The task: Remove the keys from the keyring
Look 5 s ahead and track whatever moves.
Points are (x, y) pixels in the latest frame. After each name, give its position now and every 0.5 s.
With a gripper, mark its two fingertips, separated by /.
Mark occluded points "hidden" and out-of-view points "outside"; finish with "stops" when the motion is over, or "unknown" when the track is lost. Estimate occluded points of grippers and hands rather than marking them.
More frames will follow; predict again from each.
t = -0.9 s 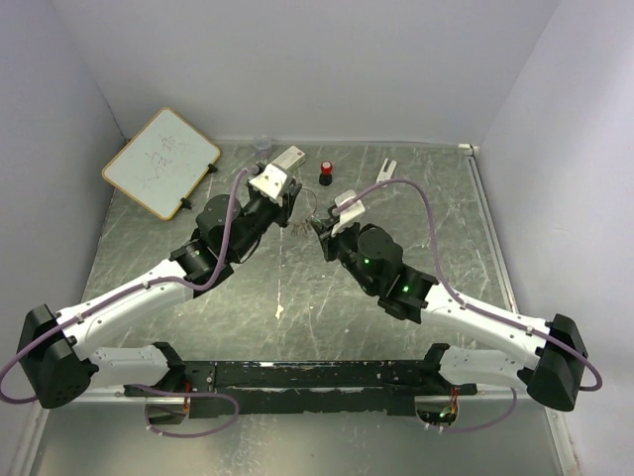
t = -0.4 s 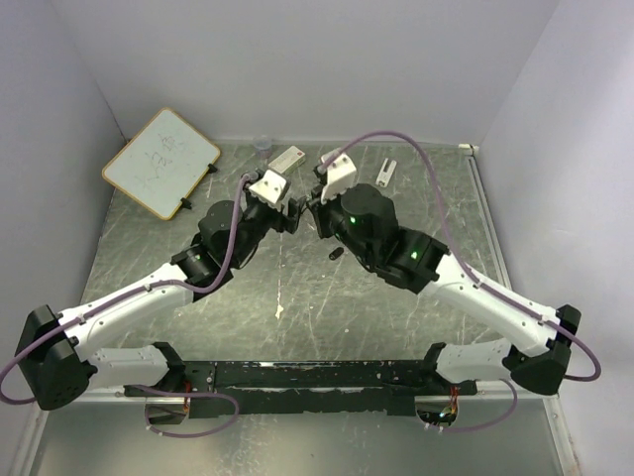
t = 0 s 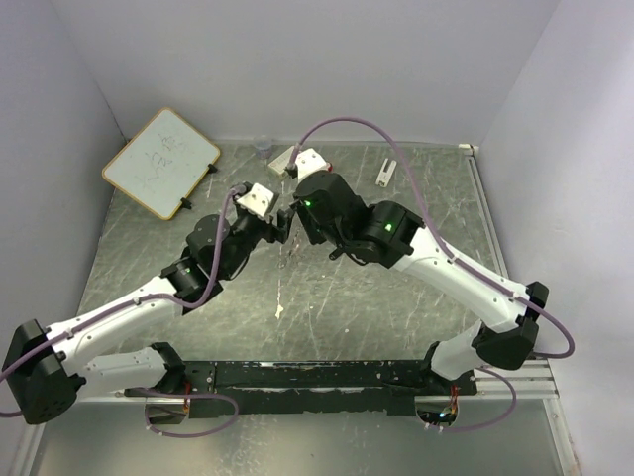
large metal keyring with keys: (294, 241) (308, 241) (314, 239) (315, 247) (314, 249) (315, 241) (313, 234) (311, 239) (311, 239) (309, 237) (307, 235)
robot's left gripper: (270, 189)/(296, 205) (266, 189)/(295, 208) (285, 200)/(310, 228) (302, 209)/(319, 232) (305, 210)/(321, 233) (310, 213)/(321, 229) (311, 215)/(318, 224) (313, 216)/(318, 223) (316, 220)/(316, 220) (314, 218)/(314, 218) (311, 213)/(311, 213)
robot's right gripper: (307, 219)/(309, 217) (321, 220)/(323, 219) (325, 222)/(327, 221) (324, 224)/(326, 223) (321, 223)/(324, 222) (320, 224)/(322, 223) (318, 224)/(320, 223) (318, 224)/(320, 223) (318, 224)/(320, 223) (317, 228)/(319, 227) (317, 229)/(319, 228)

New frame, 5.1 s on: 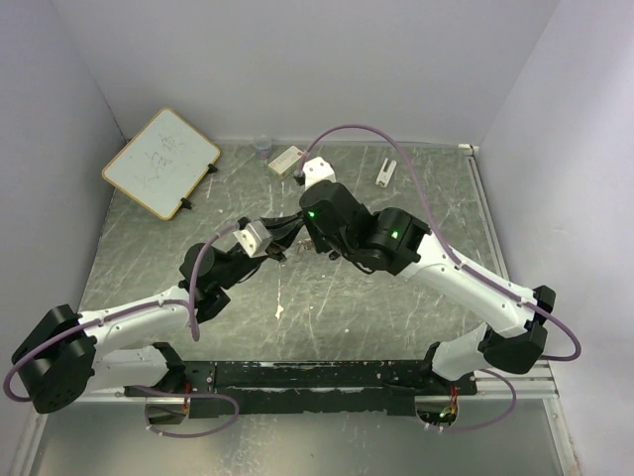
large metal keyring with keys: (306, 235) (300, 233) (290, 229) (278, 235) (277, 257) (280, 262) (281, 255) stops
robot's left gripper: (309, 213)/(309, 213) (296, 217)/(296, 217) (287, 211)/(287, 211) (268, 216)/(268, 216) (275, 236)/(275, 236) (274, 239)/(274, 239) (262, 234)/(283, 239) (253, 221)/(277, 228) (237, 217)/(264, 223) (217, 221)/(247, 225) (214, 225)/(244, 229)
robot's right gripper: (314, 228)/(316, 227) (319, 226)/(321, 225) (328, 222)/(330, 221) (345, 211)/(347, 211) (322, 226)/(324, 226) (315, 225)/(316, 225) (313, 226)/(321, 225) (315, 212)/(331, 208) (353, 208)/(385, 210) (410, 214)/(445, 231) (441, 232)/(471, 259)

